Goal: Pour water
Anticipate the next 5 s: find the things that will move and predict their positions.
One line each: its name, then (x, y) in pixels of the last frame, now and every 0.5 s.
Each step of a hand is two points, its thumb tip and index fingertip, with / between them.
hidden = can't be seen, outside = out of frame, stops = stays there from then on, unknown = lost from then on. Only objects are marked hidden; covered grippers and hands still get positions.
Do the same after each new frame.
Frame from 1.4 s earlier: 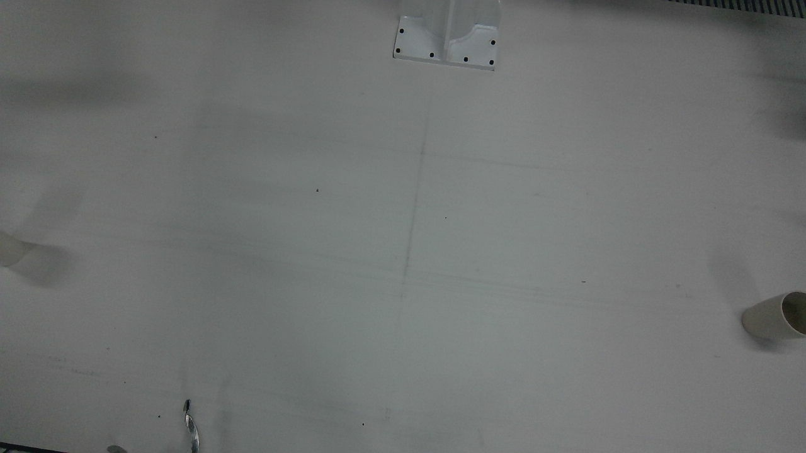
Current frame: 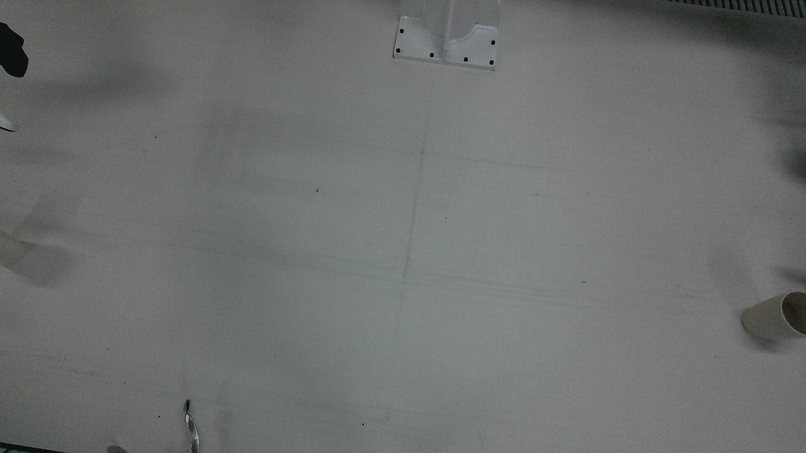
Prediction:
beige cup: (777, 316) (777, 316) (777, 316) (777, 316) (776, 315) (772, 310) (767, 302) (760, 285) (733, 274) (696, 266) (659, 257)
right robot hand: outside outside (774, 268)/(805, 372) (763, 268)/(793, 373) (745, 271)/(773, 368) (735, 285)/(762, 344) (725, 292)/(751, 322) (715, 273)/(741, 304) (688, 262)/(713, 292) (653, 254)/(675, 284) (617, 246)/(637, 275)

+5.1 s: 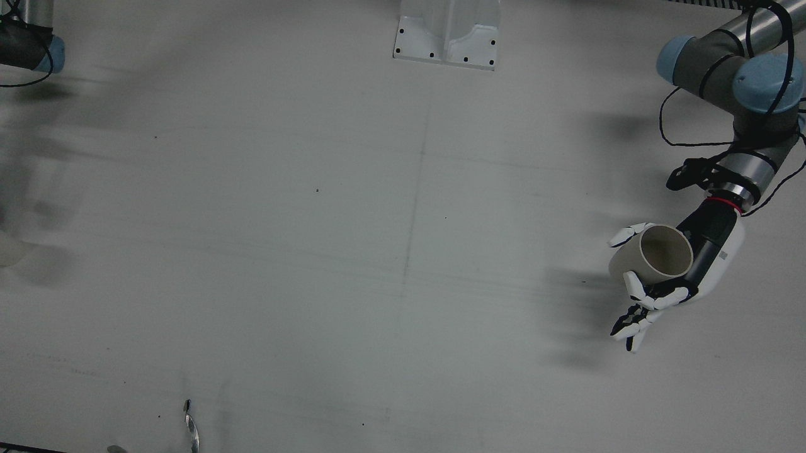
beige cup: (651, 255) (652, 255) (653, 254) (651, 253) (615, 244) (546, 231) (477, 217) (441, 208) (473, 211) (505, 213) (567, 229)
white plastic cup: (4, 248) (4, 240) (4, 232) (3, 225) (30, 205) (95, 169) (161, 132) (204, 108) hidden hidden hidden
left robot hand: outside outside outside (23, 223)/(15, 245) (41, 204)/(42, 234) (90, 158)/(118, 216) (140, 113)/(195, 199) (173, 83)/(246, 187) outside outside outside
right robot hand: (609, 244)/(628, 273) (610, 244)/(629, 273) (611, 243)/(630, 272) (610, 241)/(628, 270) (581, 231)/(592, 262) (527, 213)/(521, 247) (472, 195)/(450, 232) (442, 185)/(414, 223) (460, 191)/(445, 225) (479, 198)/(477, 227) (534, 216)/(540, 243)

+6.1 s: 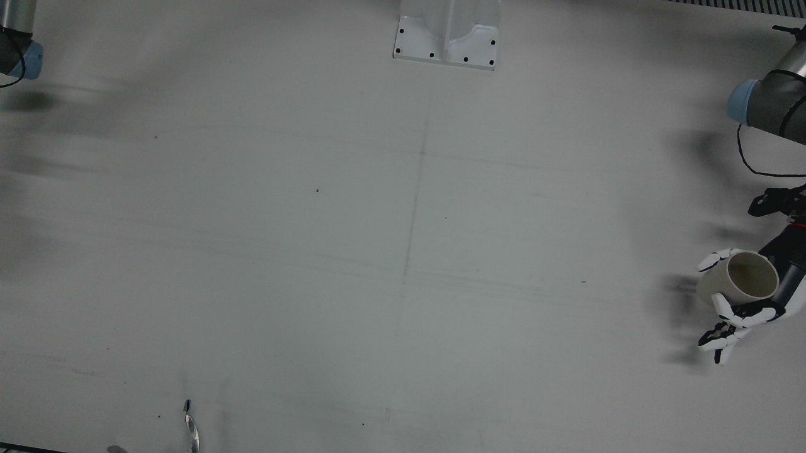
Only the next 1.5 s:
beige cup: (738, 278) (717, 288) (697, 297) (679, 306)
right robot hand: (699, 267)/(715, 296) (707, 258)/(719, 316) (715, 248)/(723, 337) (722, 240)/(727, 355)

